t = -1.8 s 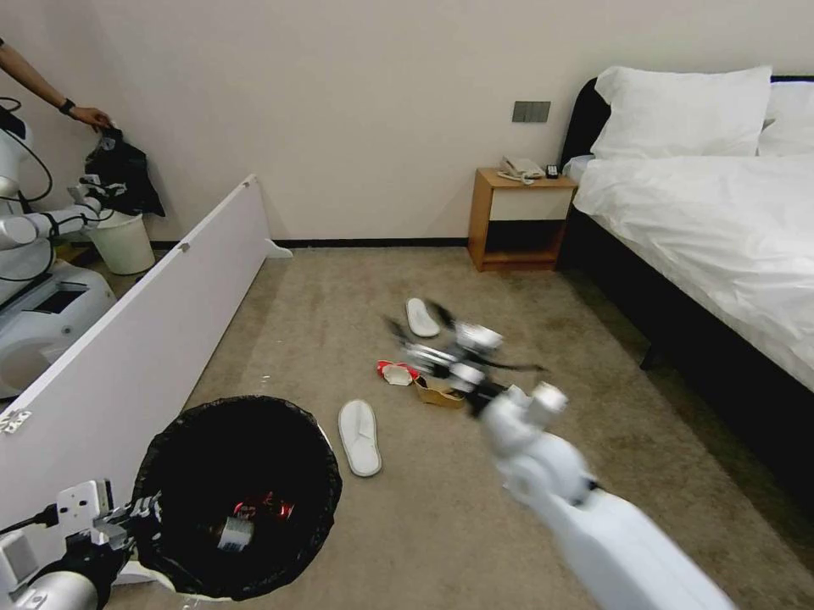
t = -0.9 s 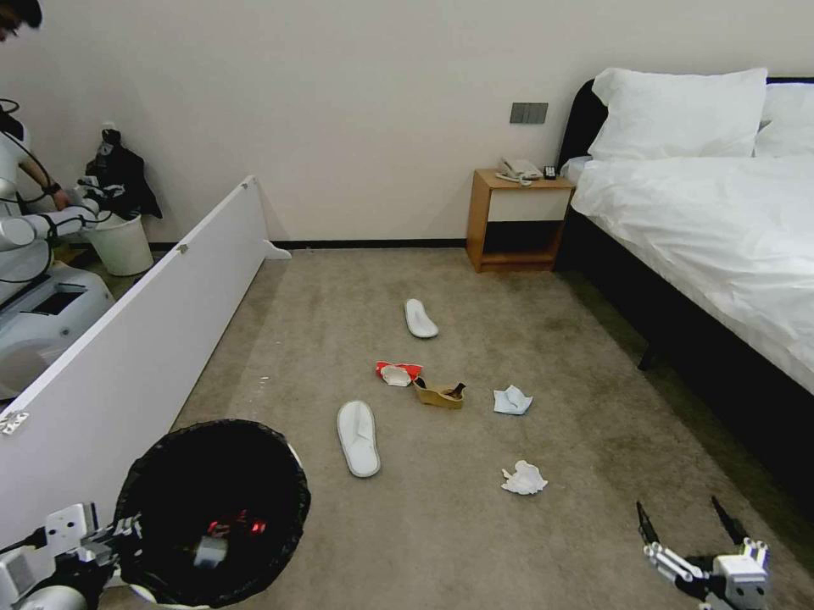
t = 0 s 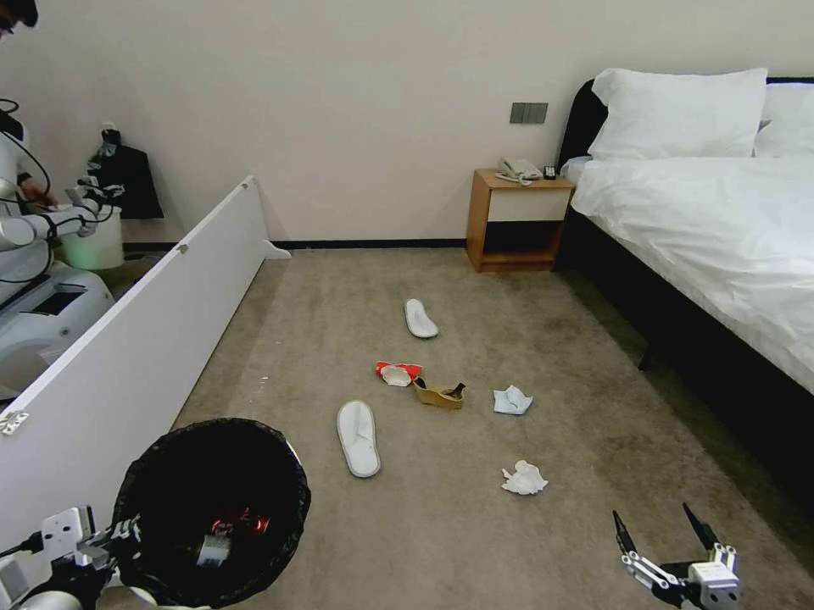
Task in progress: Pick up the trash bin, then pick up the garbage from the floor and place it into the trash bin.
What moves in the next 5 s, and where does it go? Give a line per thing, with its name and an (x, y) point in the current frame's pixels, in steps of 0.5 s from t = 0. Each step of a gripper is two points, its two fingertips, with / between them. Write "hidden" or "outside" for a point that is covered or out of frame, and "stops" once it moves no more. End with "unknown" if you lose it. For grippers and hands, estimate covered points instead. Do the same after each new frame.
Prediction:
crumpled white tissue: (524, 479) (524, 479) (524, 481) (526, 489) (530, 502) (535, 519) (540, 537) (547, 560) (550, 572) stops
white slipper: (359, 438) (359, 438) (359, 440) (357, 447) (356, 458) (354, 472) (353, 486) (350, 506) (349, 515) stops
right gripper: (613, 510)/(683, 502) (610, 510)/(680, 502) (610, 511)/(680, 502) (610, 510)/(678, 501) (610, 510)/(677, 501) (609, 510)/(676, 500) (608, 510)/(674, 499) (606, 509)/(673, 498) (608, 505)/(676, 499) (597, 507)/(660, 503) (562, 526)/(613, 524)

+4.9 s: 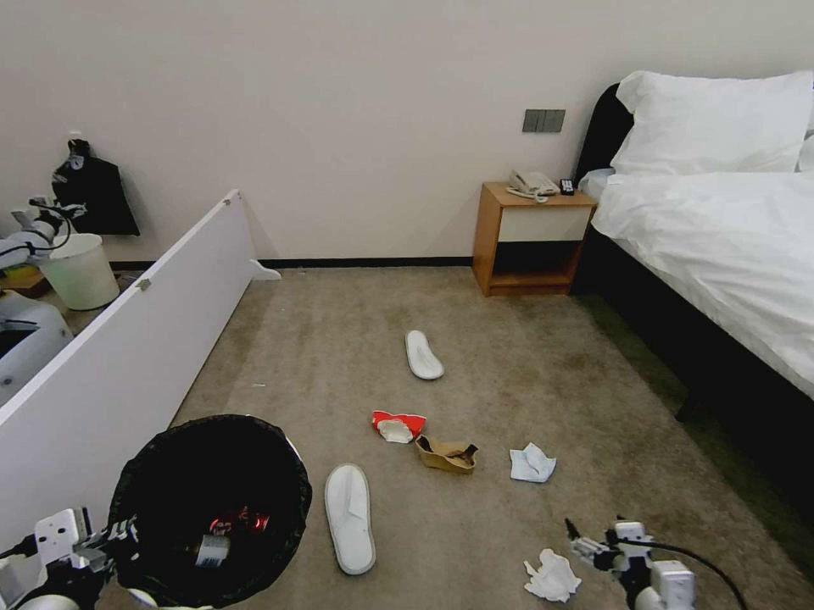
crumpled white tissue: (552, 577) (552, 577) (552, 577) (551, 577) (551, 575) (556, 569) (542, 483) (383, 333) (249, 344) (184, 408) (193, 457)
right gripper: (566, 518)/(618, 516) (548, 558)/(592, 554) (536, 574)/(577, 568) (531, 578)/(569, 570) (533, 577)/(564, 571) (552, 577)/(563, 574) (542, 496)/(547, 493) (378, 350)/(383, 347) (247, 364)/(252, 359) (183, 428)/(188, 423) (191, 474)/(196, 469)

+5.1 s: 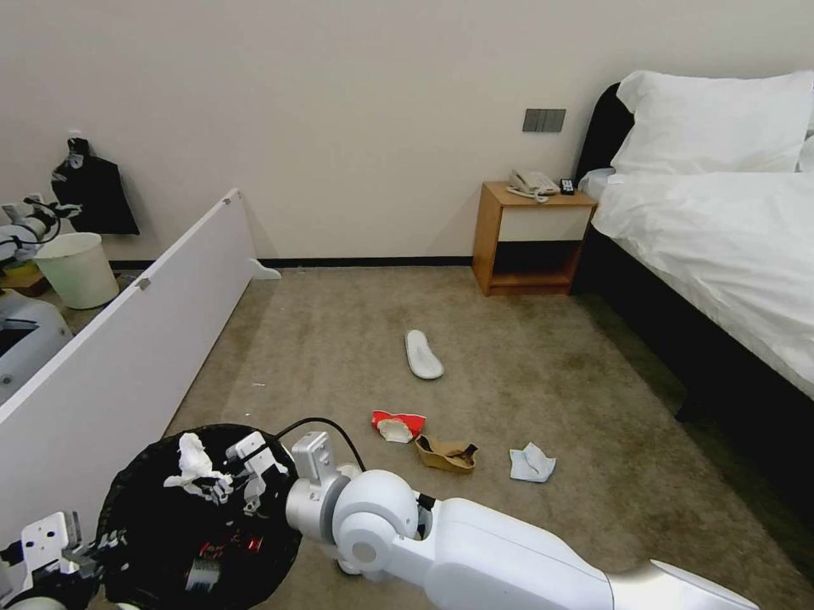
crumpled white tissue: (195, 465) (197, 491) (224, 529) (227, 539) (230, 547) (228, 544) stops
white slipper: (348, 518) (348, 518) (348, 518) (348, 518) (348, 518) (348, 518) (348, 518) (348, 518) (361, 517) (389, 513) (396, 513)
right gripper: (192, 482)/(197, 477) (188, 512)/(195, 506) (178, 532)/(198, 489) (167, 507)/(186, 470) (177, 470)/(198, 441) (265, 384)/(304, 369) (383, 354)/(432, 350) (518, 412)/(570, 414) (556, 423)/(612, 424) (548, 424)/(604, 427) (541, 437)/(595, 436)

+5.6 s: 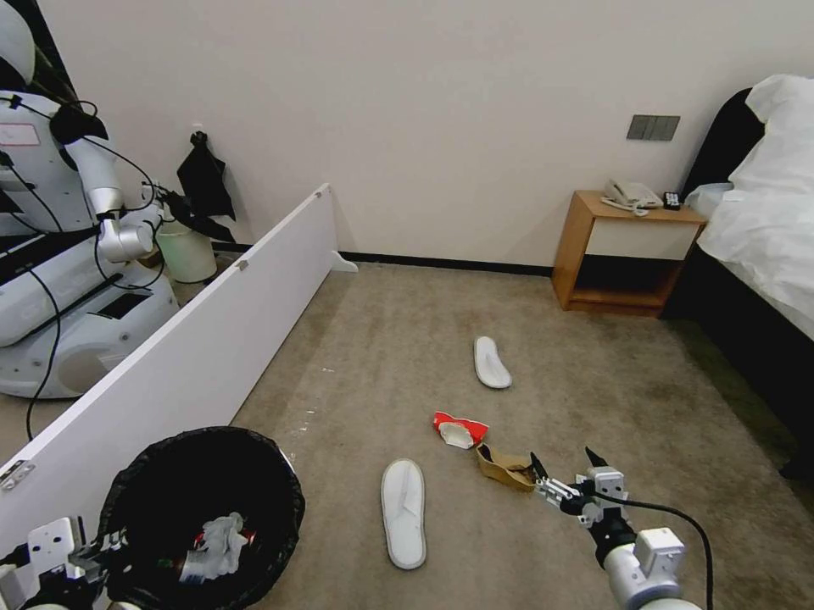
white slipper: (403, 513) (403, 521) (403, 529) stops
right gripper: (532, 452)/(585, 447) (526, 455)/(579, 449) (521, 458)/(573, 450) (508, 463)/(559, 454) (467, 479)/(514, 470) (426, 495)/(469, 486) (388, 507)/(429, 499) (380, 516)/(422, 507) (380, 518)/(424, 511) (387, 519)/(421, 513) (403, 518)/(419, 515)

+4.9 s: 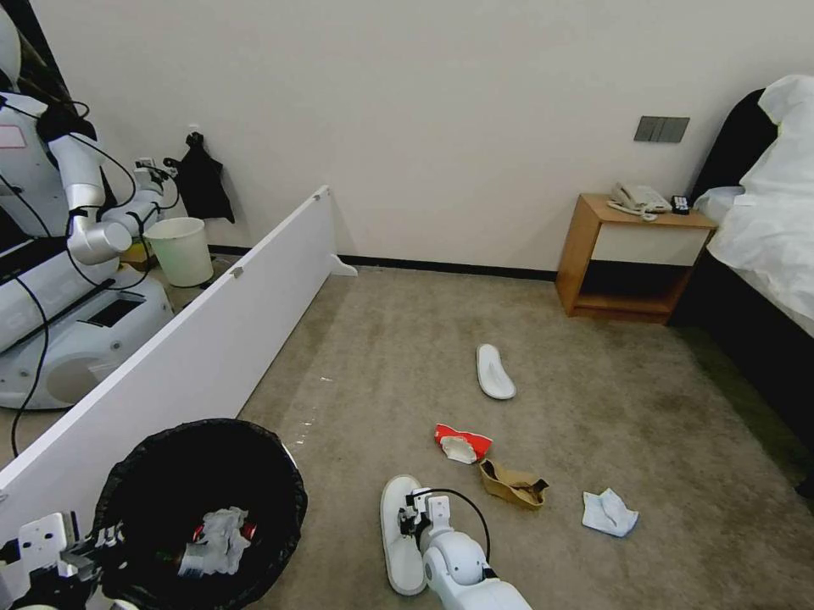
trash bin with black liner: (201, 516) (201, 515) (206, 517) (229, 523) (240, 524) (240, 522) (240, 521) (242, 521) (244, 520) stops
crumpled white tissue: (224, 540) (225, 538) (230, 540) (253, 554) (264, 559) (266, 557) (267, 553) (268, 552) hidden hidden hidden
white slipper: (403, 535) (410, 534) (422, 501) (398, 321) (277, 217) (158, 257) (124, 341) (153, 399) (194, 470) (236, 540) (244, 549)
left gripper: (140, 532)/(128, 540) (141, 530)/(130, 538) (147, 532)/(136, 540) (170, 533)/(159, 541) (180, 535)/(169, 543) (179, 534)/(168, 541) (178, 531)/(167, 538) stops
right gripper: (401, 518)/(418, 515) (413, 517)/(420, 515) (426, 480)/(431, 478) (408, 309)/(413, 306) (297, 210)/(302, 206) (186, 247)/(191, 243) (152, 328)/(157, 324) (173, 385)/(178, 383) (181, 410)/(197, 389) (189, 435)/(216, 396) (238, 378)/(275, 345)

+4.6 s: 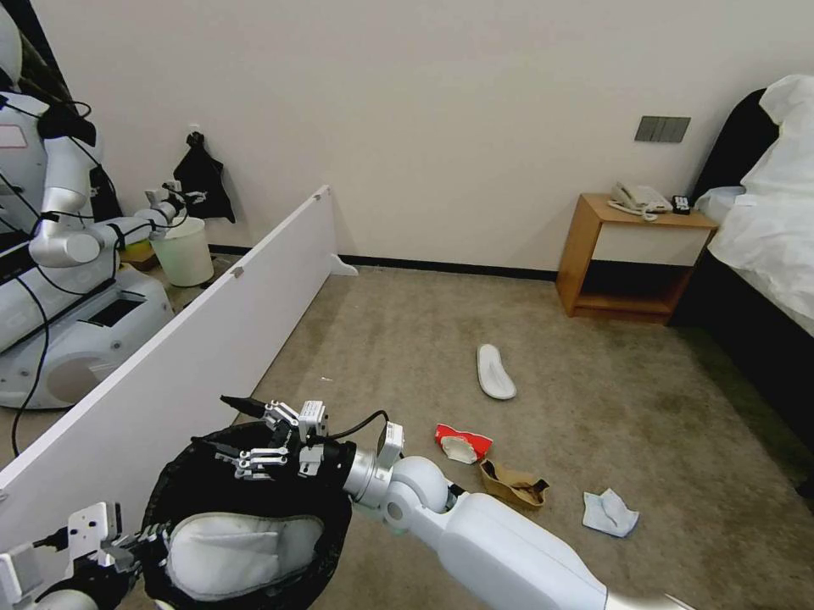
white slipper: (244, 554) (244, 548) (249, 532) (247, 529) (238, 539) stops
left gripper: (183, 531)/(172, 539) (183, 527)/(172, 534) (190, 513)/(179, 520) (190, 511)/(178, 519) (182, 523)/(171, 530) (181, 524)/(169, 531) (180, 524)/(168, 531) (177, 524)/(166, 531) (178, 523)/(166, 530) stops
right gripper: (191, 440)/(220, 398) (250, 363)/(289, 332) (432, 334)/(482, 321) (571, 380)/(632, 375) (627, 453)/(700, 450) (629, 477)/(702, 473) (625, 481)/(696, 476) (634, 501)/(705, 500) (634, 503)/(705, 503) (633, 499)/(704, 500) (633, 496)/(704, 497)

